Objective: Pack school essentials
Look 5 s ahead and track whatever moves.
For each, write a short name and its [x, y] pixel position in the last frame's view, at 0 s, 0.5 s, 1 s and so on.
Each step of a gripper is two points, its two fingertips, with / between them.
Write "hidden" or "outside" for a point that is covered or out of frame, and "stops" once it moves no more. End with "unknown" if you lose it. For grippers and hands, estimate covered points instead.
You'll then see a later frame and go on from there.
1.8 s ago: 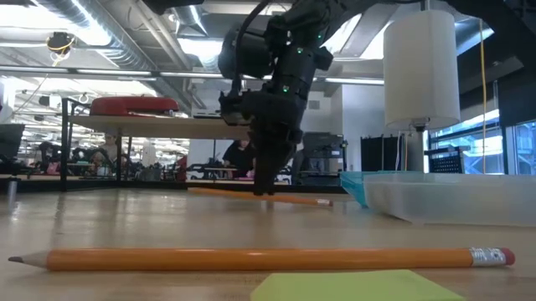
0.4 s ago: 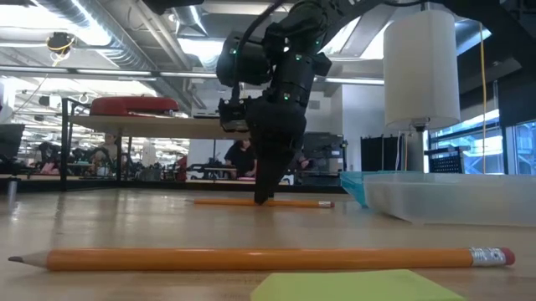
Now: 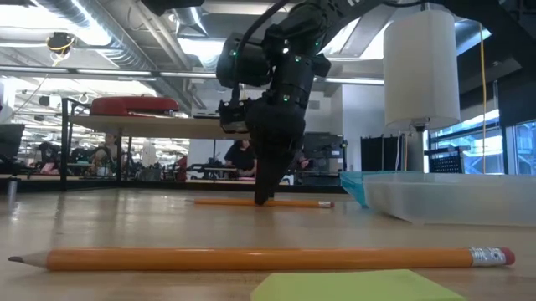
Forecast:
orange pencil: [260, 202] [257, 202] [255, 202] [261, 201] [262, 183] [264, 152] [303, 128] [353, 109] [418, 153] [435, 180] [435, 180]
robot's left gripper: [203, 1]/outside [203, 1]/outside [203, 1]/outside [203, 1]/outside [202, 2]/outside [201, 1]/outside outside outside outside [203, 3]/outside [203, 4]/outside
robot's right gripper: [259, 206]/[260, 206] [257, 206]/[257, 206] [255, 207]/[256, 207] [261, 201]/[262, 201] [261, 182]/[261, 183] [266, 150]/[266, 151] [295, 125]/[295, 126] [351, 105]/[350, 106] [431, 134]/[430, 134] [423, 152]/[423, 152] [378, 163]/[378, 163]

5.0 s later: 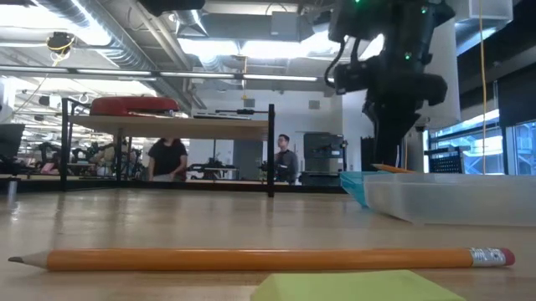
robot's left gripper: [203, 4]/outside [203, 4]/outside [203, 4]/outside [195, 4]/outside [163, 6]/outside [100, 4]/outside [96, 3]/outside [97, 2]/outside stops
robot's right gripper: [378, 163]/[378, 163] [387, 173]/[386, 173] [388, 172]/[387, 172] [363, 136]/[363, 136] [328, 58]/[327, 59] [371, 4]/[370, 5] outside outside/[399, 21] [443, 123]/[386, 137] [432, 220]/[376, 213] [425, 288]/[372, 264]

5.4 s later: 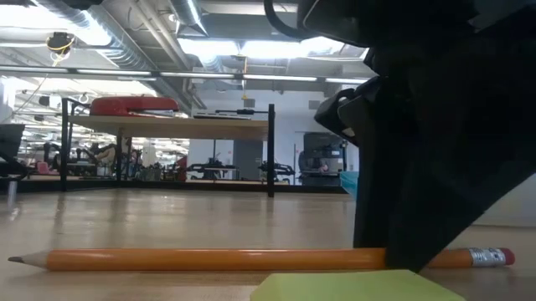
orange pencil: [262, 259] [251, 261] [239, 264] [242, 254] [241, 188] [267, 113] [323, 78] [373, 87] [428, 130] [449, 161] [453, 164]
robot's left gripper: outside outside outside outside outside outside [108, 3]/outside [135, 12]/outside [147, 20]/outside [182, 14]/outside [183, 15]/outside
robot's right gripper: [399, 281]/[372, 268] [390, 278]/[377, 272] [384, 276]/[372, 270] [375, 268]/[364, 263] [339, 194]/[332, 194] [350, 109]/[345, 113] [380, 77]/[375, 81] [408, 85]/[404, 87] [461, 128]/[457, 130] [484, 162]/[479, 162] [487, 163]/[482, 163]

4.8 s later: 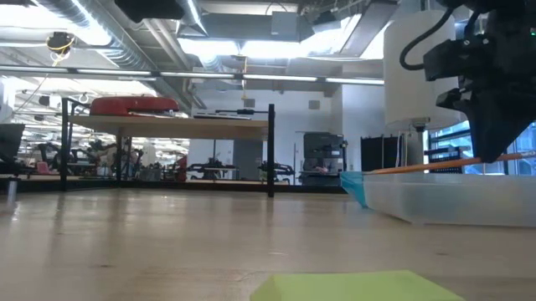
yellow-green eraser: [356, 290] [356, 290] [356, 290] [356, 290] [356, 290] [356, 290] [356, 290] [356, 290] [356, 290] [356, 290] [382, 258]
robot's left gripper: [183, 15]/outside [183, 15]/outside [182, 15]/outside [182, 15]/outside [182, 15]/outside outside outside outside [142, 6]/outside [137, 16]/outside [138, 15]/outside
robot's right gripper: [486, 163]/[480, 162] [488, 163]/[483, 163] [488, 163]/[483, 163] [491, 163]/[480, 163] [481, 143]/[469, 144] [416, 12]/[403, 28] outside [460, 35]/[415, 66] [422, 22]/[337, 77] [448, 119]/[317, 147] outside/[324, 268]

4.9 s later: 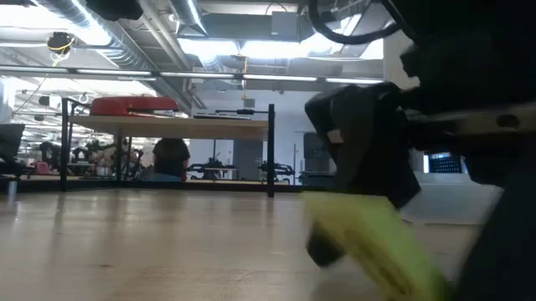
yellow-green eraser: [381, 248] [385, 294] [385, 294] [342, 226] [333, 125] [379, 66] [438, 79] [481, 126] [507, 149] [510, 156] [514, 164]
robot's left gripper: [138, 15]/outside [138, 15]/outside [138, 15]/outside [138, 15]/outside [138, 15]/outside [138, 15]/outside [144, 19]/outside [148, 20]/outside [155, 24]/outside stops
robot's right gripper: outside/[320, 256] outside/[331, 280] outside/[365, 299] [382, 262]/[348, 255] [387, 108]/[358, 120] [392, 58]/[378, 69] [445, 57]/[434, 64] [488, 128]/[481, 131] [526, 145]/[518, 147] [530, 153]/[521, 155] [531, 156]/[522, 157]

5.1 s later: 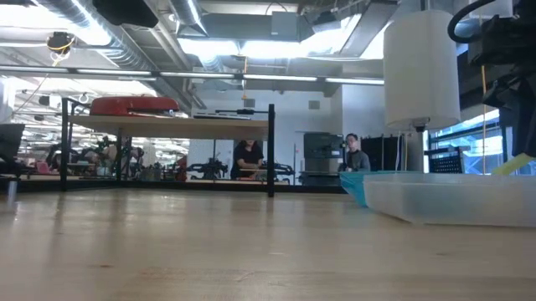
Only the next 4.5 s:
robot's left gripper: [155, 24]/outside [154, 23]/outside outside outside outside outside outside outside outside outside
robot's right gripper: [531, 156]/[521, 157] outside/[517, 158] outside/[517, 141] [498, 51]/[481, 69] outside/[436, 14] stops

